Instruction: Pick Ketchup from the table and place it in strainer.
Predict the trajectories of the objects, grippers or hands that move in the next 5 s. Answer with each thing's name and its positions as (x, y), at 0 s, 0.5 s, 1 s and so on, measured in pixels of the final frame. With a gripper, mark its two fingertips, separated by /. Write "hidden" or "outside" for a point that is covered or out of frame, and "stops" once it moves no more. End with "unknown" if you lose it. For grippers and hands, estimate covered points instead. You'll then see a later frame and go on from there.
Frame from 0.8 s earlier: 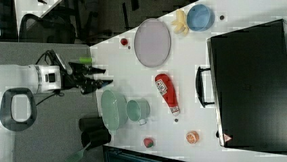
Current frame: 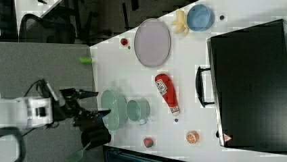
red ketchup bottle: (167, 93) (167, 93) (167, 93) (167, 93) (167, 92) (167, 92) (160, 93) (140, 96) (121, 98) (105, 103) (101, 108)
black two-finger gripper: (98, 94)/(111, 111) (118, 93)/(129, 100) (137, 92)/(147, 90) (150, 93)/(163, 87) (156, 93)/(169, 88) (160, 93)/(172, 88) (155, 94)/(166, 90) (136, 96)/(147, 92) (116, 98)/(127, 95) (101, 102)/(111, 99) (96, 107)/(105, 105)

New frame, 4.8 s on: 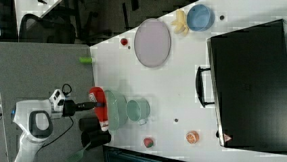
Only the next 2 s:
red ketchup bottle: (100, 107) (104, 108) (109, 108) (113, 109) (113, 109)
black two-finger gripper: (95, 107)/(104, 105) (99, 108)/(107, 106) (104, 109)/(111, 107) (106, 108)/(113, 107) (93, 102)/(102, 104)

